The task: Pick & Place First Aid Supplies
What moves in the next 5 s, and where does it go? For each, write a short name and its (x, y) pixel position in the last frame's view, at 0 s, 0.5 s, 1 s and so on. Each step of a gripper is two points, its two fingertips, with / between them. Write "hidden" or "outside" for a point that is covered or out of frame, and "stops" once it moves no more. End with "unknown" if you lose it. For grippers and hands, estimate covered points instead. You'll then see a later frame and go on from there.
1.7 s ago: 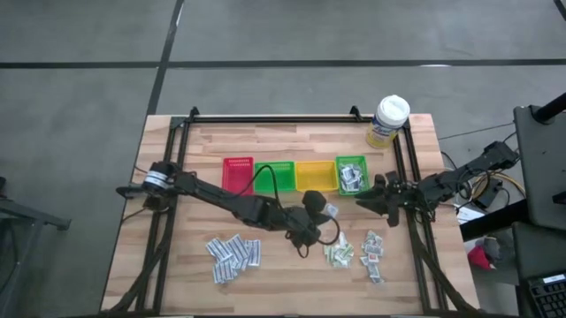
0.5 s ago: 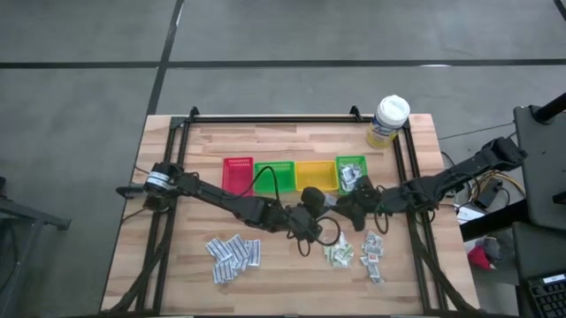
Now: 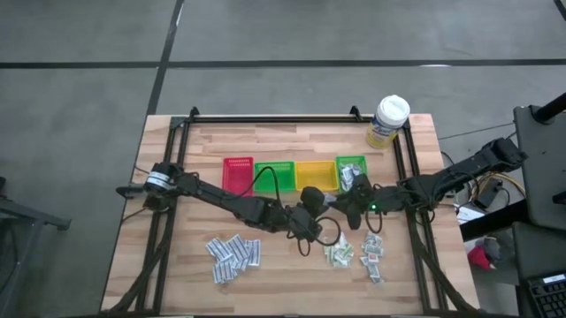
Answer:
small grey wipe packet: (328, 200) (328, 200) (327, 200) (331, 194) (341, 183) (348, 178) stops
robot's left gripper: (326, 205)/(326, 205) (326, 205)/(326, 205) (326, 205)/(325, 205) (308, 205)/(306, 213) (284, 215)/(283, 224) (287, 215)/(286, 224) (268, 206)/(268, 216) (246, 196)/(246, 206) (240, 194)/(240, 204) stops
robot's right gripper: (328, 204)/(330, 200) (329, 201)/(329, 201) (329, 201)/(329, 201) (333, 196)/(333, 196) (345, 182)/(345, 182) (352, 182)/(352, 182) (352, 183)/(352, 183) (352, 180)/(354, 179) (359, 178)/(363, 175) (353, 176)/(355, 175) (352, 181)/(354, 179)

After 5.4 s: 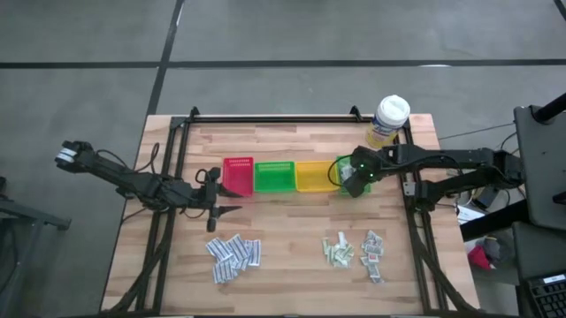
robot's right gripper: (353, 178)/(354, 177) (358, 217)/(359, 215) (361, 239)/(362, 237) (345, 254)/(345, 251) (337, 256)/(337, 253) (333, 259)/(333, 251) (334, 257)/(334, 249) (333, 255)/(335, 247) stops

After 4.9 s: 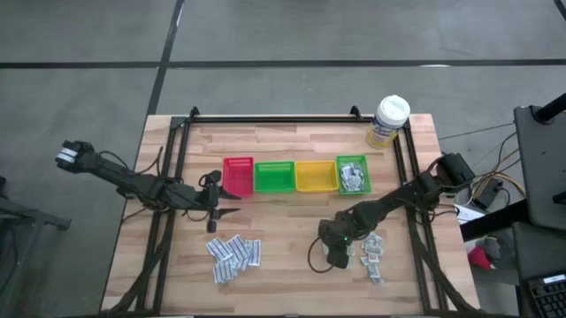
small pale wrapped bandage: (327, 249) (327, 249) (327, 249) (327, 249) hidden hidden hidden hidden hidden hidden (304, 181)
robot's right gripper: (331, 252)/(332, 246) (331, 252)/(332, 246) (331, 250)/(332, 244) (330, 254)/(331, 247) (330, 252)/(330, 246) (329, 250)/(329, 247) (329, 249)/(329, 248) (329, 248)/(329, 248) (324, 235)/(324, 235) (312, 192)/(312, 192) (310, 177)/(310, 177)

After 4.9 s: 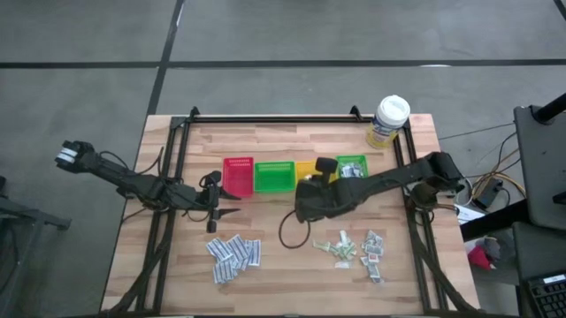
small pale wrapped bandage: (308, 179) (287, 186) (267, 193) (259, 197) (256, 201) (255, 202) (255, 202) (254, 203) (250, 190) (241, 171) hidden
robot's left gripper: (239, 198)/(239, 207) (239, 198)/(239, 207) (240, 197)/(239, 207) (244, 198)/(244, 208) (251, 194)/(252, 204) (255, 191)/(257, 200) (257, 200)/(257, 200) (257, 201)/(257, 201) (253, 192)/(253, 192) (242, 165)/(242, 165) (237, 163)/(237, 163)
robot's right gripper: (310, 179)/(310, 179) (298, 172)/(298, 172) (270, 190)/(270, 190) (261, 199)/(261, 198) (259, 200)/(259, 200) (257, 203)/(257, 203) (257, 204)/(257, 204) (259, 204)/(259, 204) (270, 205)/(270, 197) (293, 221)/(292, 213) (308, 241)/(307, 233)

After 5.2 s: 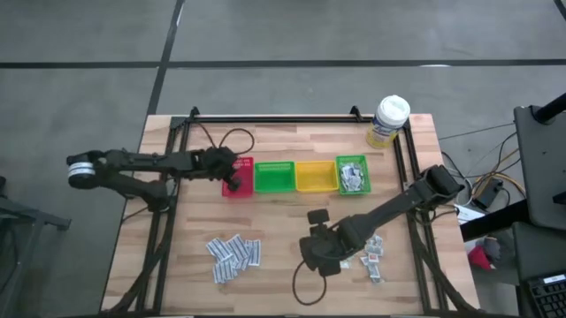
robot's left gripper: (238, 169)/(238, 169) (244, 174)/(244, 174) (240, 173)/(244, 177) (242, 174)/(245, 179) (254, 187)/(253, 195) (254, 204)/(252, 212) stops
robot's right gripper: (313, 246)/(311, 238) (316, 250)/(315, 243) (317, 252)/(316, 244) (323, 252)/(322, 244) (316, 246)/(315, 239) (315, 245)/(314, 239) (316, 245)/(315, 240) (315, 243)/(315, 241) (308, 244)/(308, 244) (289, 234)/(289, 234) (263, 215)/(263, 215)

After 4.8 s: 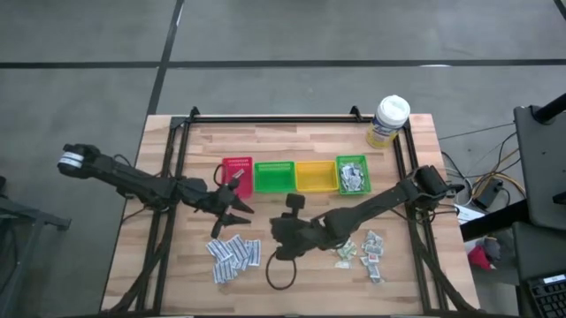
small pale wrapped bandage: hidden (261, 204) (262, 197) (257, 198) (256, 198) (253, 198) (252, 200) (253, 200) (251, 183) hidden hidden
robot's left gripper: (253, 212)/(250, 220) (258, 206)/(256, 215) (260, 197)/(259, 206) (259, 195)/(258, 205) (259, 194)/(258, 203) (259, 189)/(259, 198) (260, 194)/(260, 195) (260, 197)/(260, 197) (255, 182)/(255, 182) (243, 164)/(243, 164) (239, 169)/(239, 169)
robot's right gripper: (271, 220)/(271, 220) (264, 201)/(264, 201) (263, 195)/(263, 195) (258, 196)/(258, 196) (258, 196)/(258, 196) (255, 197)/(256, 197) (254, 199)/(254, 199) (254, 201)/(255, 199) (269, 213)/(271, 205) (309, 211)/(312, 204) (322, 220)/(324, 213)

